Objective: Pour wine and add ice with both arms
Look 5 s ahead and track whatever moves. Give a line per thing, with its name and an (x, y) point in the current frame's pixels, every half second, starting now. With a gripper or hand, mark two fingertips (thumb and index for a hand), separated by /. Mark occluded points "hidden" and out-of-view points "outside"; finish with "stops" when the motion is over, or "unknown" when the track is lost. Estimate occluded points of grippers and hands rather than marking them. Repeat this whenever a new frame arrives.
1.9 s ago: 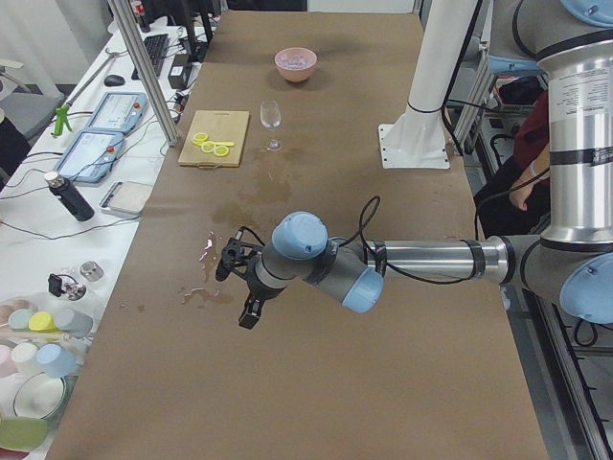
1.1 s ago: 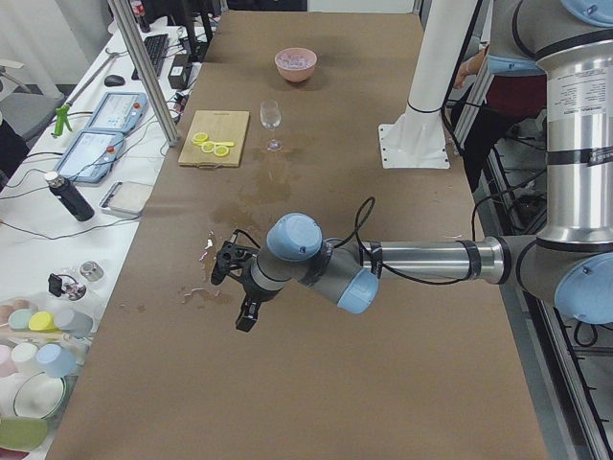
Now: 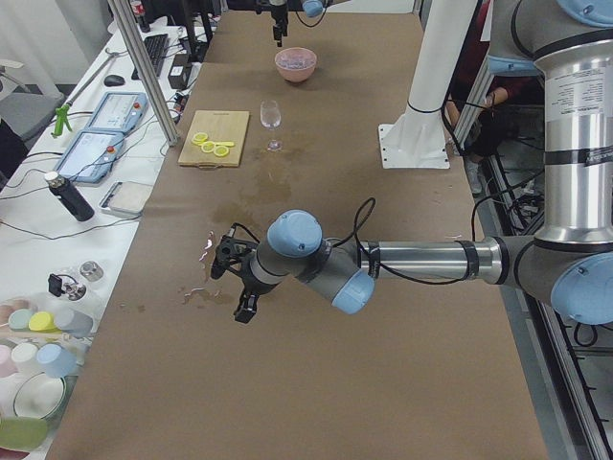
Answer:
clear ice cube: (295, 62) (295, 62) (295, 62) (295, 62) (296, 63) (297, 64) (297, 64) (296, 64) (295, 62) (290, 58) (286, 53)
human hand on the left: (488, 99)/(484, 105) (489, 91)/(486, 97) (477, 91)/(474, 98) (462, 93)/(460, 99) (454, 97)/(451, 105) (453, 103)/(449, 114) (452, 105)/(450, 115) (471, 116)/(472, 125) (524, 140)/(531, 149) outside outside
robot's left gripper: (238, 315)/(248, 280) (242, 291)/(250, 259) (242, 289)/(249, 258) (240, 277)/(248, 248) (243, 267)/(251, 240) (240, 265)/(248, 239) (231, 270)/(239, 245) (234, 268)/(242, 244) (240, 270)/(248, 247) (239, 271)/(247, 248) (237, 274)/(244, 251)
robot's right gripper: (280, 49)/(285, 39) (288, 56)/(293, 46) (293, 64)/(298, 54) (296, 65)/(301, 55) (298, 67)/(303, 57) (300, 69)/(304, 60) (300, 69)/(303, 61) (299, 68)/(302, 62) (297, 66)/(298, 63) (295, 65)/(296, 62) (289, 59)/(291, 57)

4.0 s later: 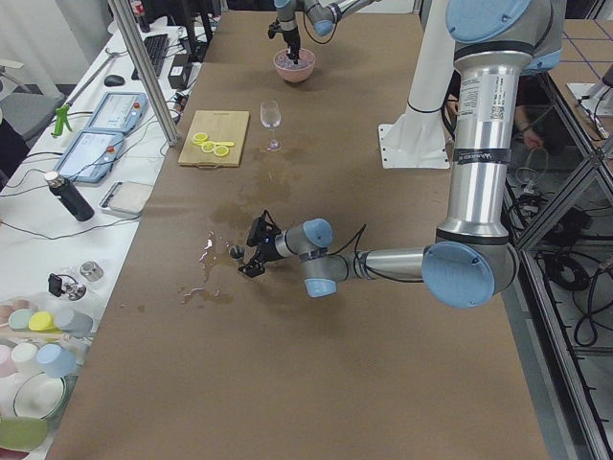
clear ice cube: (295, 62) (290, 58) (286, 53) (281, 48) (276, 38) (272, 28) (271, 25) stops
human hand on the left: (525, 141)/(532, 149) outside outside outside outside (511, 143)/(505, 148) outside outside outside outside outside
robot's right gripper: (297, 66)/(298, 63) (295, 64)/(296, 61) (289, 59)/(291, 56) (283, 52)/(284, 50) (274, 42)/(277, 39) (271, 32)/(273, 29) (270, 28)/(272, 26) stops

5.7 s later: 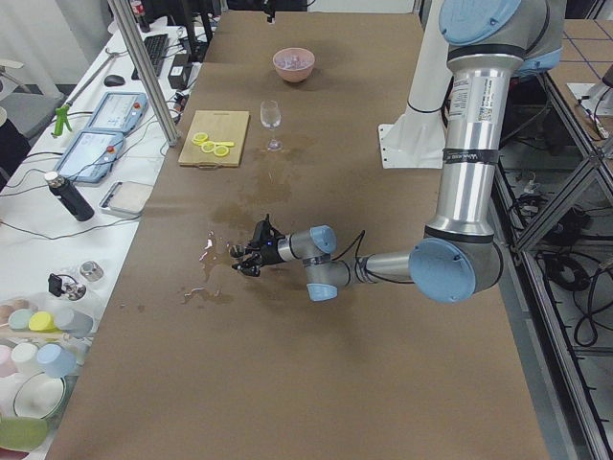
steel jigger: (238, 258) (238, 257) (238, 257) (236, 254) (231, 240) (225, 225) (220, 182) (234, 159) (249, 138) (262, 119) (261, 117)
robot's left gripper: (233, 268)/(237, 255) (233, 267)/(236, 256) (232, 264)/(234, 255) (232, 264)/(234, 258) (231, 260)/(232, 255) (219, 231)/(221, 226) (215, 191)/(217, 186) (236, 158)/(238, 154) (250, 142)/(253, 138) (259, 126)/(262, 123) (262, 118)/(266, 116)

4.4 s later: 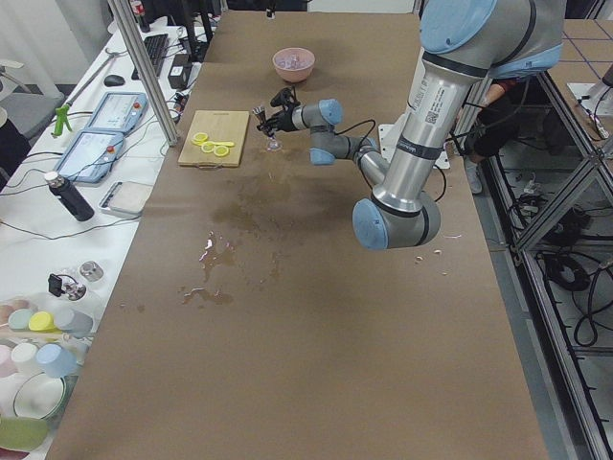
clear ice cube: (270, 16) (269, 16) (268, 16) (266, 15) (265, 17) (263, 19) (261, 22) (260, 27) (260, 32) (259, 36) (256, 38)
robot's left gripper: (258, 129)/(261, 126) (262, 118)/(266, 117) (259, 116)/(263, 115) (252, 117)/(256, 117) (249, 117)/(253, 118) (254, 118)/(257, 119) (256, 116)/(260, 117) (254, 113)/(258, 116) stops
robot's right gripper: (269, 21)/(272, 19) (269, 20)/(271, 18) (268, 19)/(270, 17) (265, 19)/(267, 17) (263, 19)/(265, 17) (261, 21)/(263, 20) (260, 26)/(262, 24) (259, 31)/(261, 29) (257, 34)/(259, 33) (258, 40)/(259, 38) (256, 42)/(257, 41)

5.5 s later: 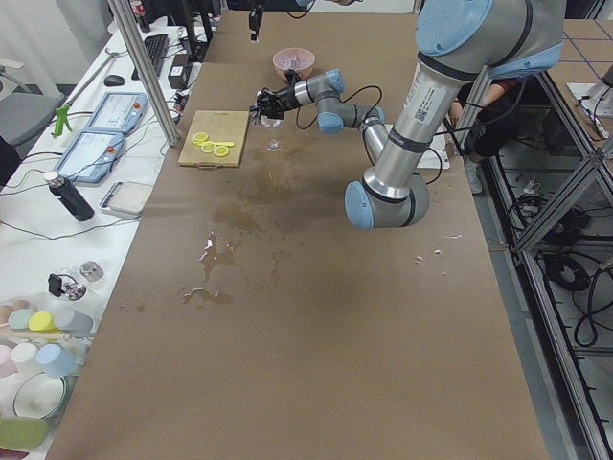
steel jigger: (260, 108) (261, 107) (262, 106) (261, 109) (258, 116) (255, 123) (250, 157) (247, 185) (244, 211) (243, 223) (242, 235)
clear ice cube: (254, 41) (249, 43) (245, 44) (244, 49) (246, 56) (248, 64) (255, 81) (261, 90) (267, 99) (269, 107) (270, 116)
robot's left gripper: (250, 111)/(253, 115) (252, 111)/(254, 115) (253, 110)/(256, 114) (256, 103)/(259, 108) (252, 101)/(255, 105) (247, 126)/(251, 128) (242, 160)/(246, 160) (242, 195)/(246, 193) (238, 221)/(242, 217) (238, 239)/(242, 234) (240, 249)/(243, 244)
robot's right gripper: (251, 45)/(253, 43) (244, 47)/(246, 45) (243, 48)/(244, 46) (237, 51)/(239, 48) (239, 54)/(241, 52) (245, 68)/(247, 65) (251, 85)/(253, 82) (257, 96)/(258, 93) (262, 102)/(263, 99) stops

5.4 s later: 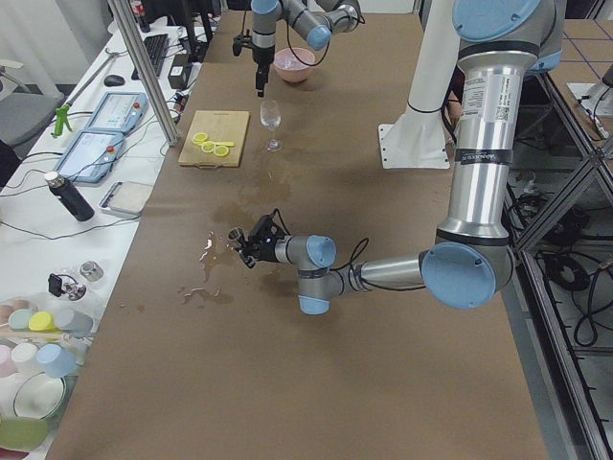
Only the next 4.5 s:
robot's right gripper: (257, 100)/(262, 87) (249, 64)/(253, 53) (254, 30)/(256, 21) (269, 16)/(269, 8) (282, 11)/(283, 4) (289, 10)/(291, 3) stops

